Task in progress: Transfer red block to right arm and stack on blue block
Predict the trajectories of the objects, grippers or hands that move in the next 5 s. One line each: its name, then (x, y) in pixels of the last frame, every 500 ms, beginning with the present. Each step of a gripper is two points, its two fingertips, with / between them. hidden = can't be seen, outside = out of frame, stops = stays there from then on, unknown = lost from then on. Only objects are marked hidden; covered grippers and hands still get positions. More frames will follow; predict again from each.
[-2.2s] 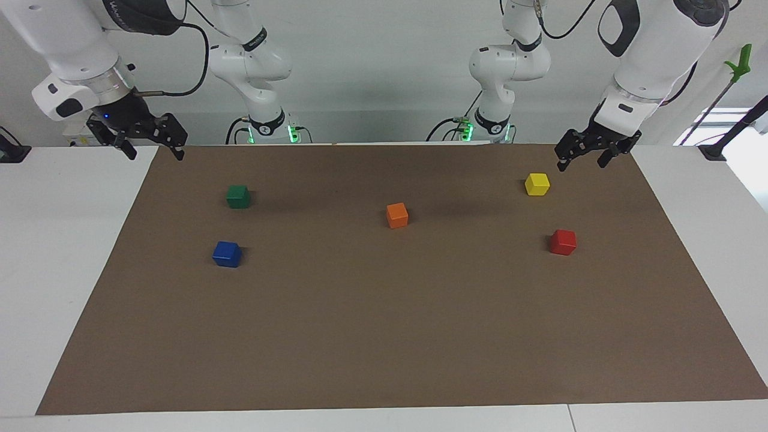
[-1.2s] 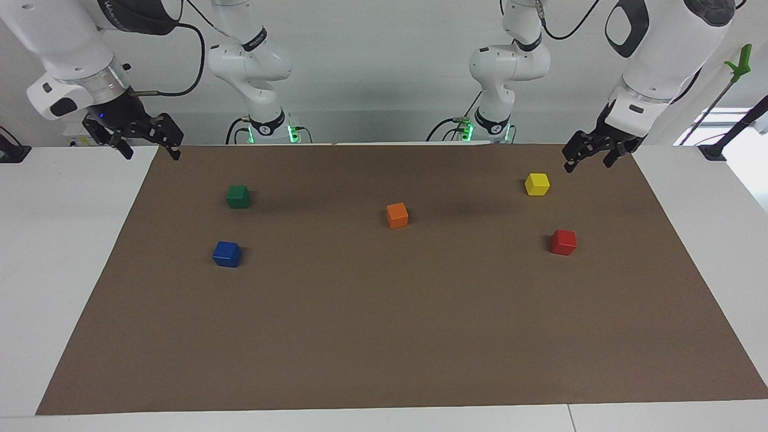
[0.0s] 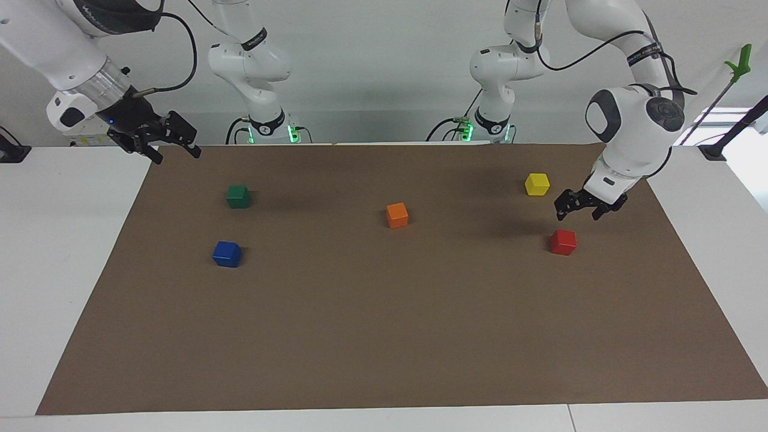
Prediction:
red block: (563, 242) (563, 242) (563, 242) (563, 242) (564, 242) (564, 235) (555, 213) (537, 192) (500, 175) (460, 160) (433, 146)
robot's left gripper: (561, 219)/(594, 218) (558, 224)/(591, 225) (552, 230)/(585, 232) (550, 234)/(582, 235) (554, 237)/(572, 238) (566, 232)/(585, 231) (568, 208)/(581, 199) (530, 193)/(533, 180) (500, 179)/(498, 163) (456, 166)/(452, 146) (435, 154)/(430, 132)
robot's right gripper: (163, 160)/(198, 154) (208, 170)/(229, 153) (241, 173)/(245, 149) (272, 151)/(263, 124) (300, 132)/(281, 103) (317, 130)/(292, 104) (336, 145)/(309, 124) (353, 147)/(327, 127) (378, 159)/(356, 138) (397, 167)/(379, 146) (401, 172)/(381, 151)

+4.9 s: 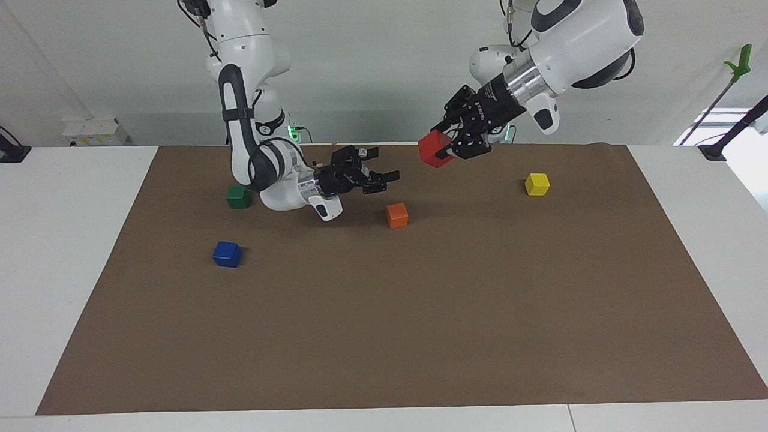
red block: (437, 149) (423, 139) (420, 136) (415, 134) (413, 133) (412, 133) (412, 133) (412, 133) (407, 136) (387, 146) (341, 147)
robot's left gripper: (438, 156)/(433, 135) (426, 147)/(421, 125) (422, 145)/(418, 123) (417, 143)/(413, 121) (413, 141)/(409, 119) (413, 140)/(409, 119) (413, 140)/(409, 118) (416, 143)/(411, 114) (420, 144)/(413, 106) (443, 119)/(435, 83) (456, 125)/(447, 91)
robot's right gripper: (399, 173)/(379, 151) (410, 166)/(387, 144) (420, 157)/(395, 138) (435, 151)/(411, 134) (435, 140)/(411, 126) (432, 134)/(412, 121) (432, 133)/(417, 123) (431, 133)/(417, 124) (427, 140)/(413, 131) (410, 151)/(400, 141) (359, 155)/(357, 144)

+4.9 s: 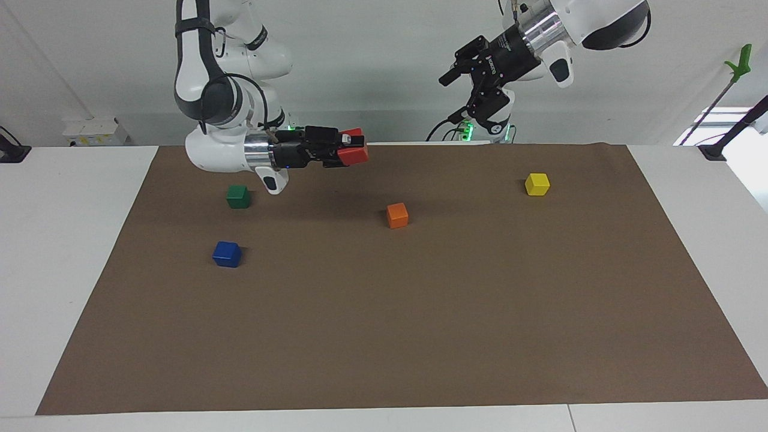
red block: (350, 148) (316, 147) (270, 146) (225, 150) (217, 179) (218, 211) (219, 233) (217, 245) stops
robot's left gripper: (451, 120)/(441, 84) (486, 151)/(486, 124) (567, 158)/(585, 140) (576, 155)/(612, 147) (567, 164)/(603, 157) (569, 171)/(605, 164) (554, 170)/(592, 165) (560, 171)/(597, 166) (570, 170)/(607, 163) (569, 165)/(605, 157) (566, 163)/(602, 156)
robot's right gripper: (371, 152)/(366, 141) (330, 156)/(336, 146) (276, 156)/(292, 147) (218, 160)/(242, 157) (205, 186)/(230, 186) (212, 219)/(234, 220) (213, 240)/(234, 242) (212, 253)/(232, 256) stops

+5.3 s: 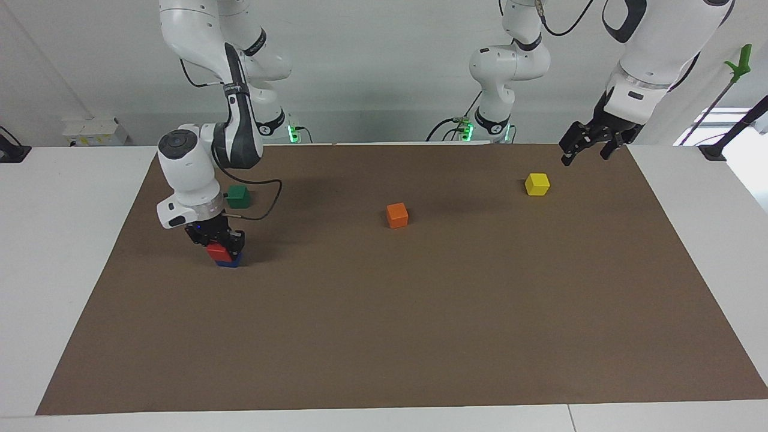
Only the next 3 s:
robot's right gripper: (214, 254)/(233, 258) (207, 250)/(238, 257) (181, 237)/(218, 243) (163, 187)/(205, 187) (149, 157)/(192, 157) (144, 155)/(188, 155) (142, 155)/(186, 155)

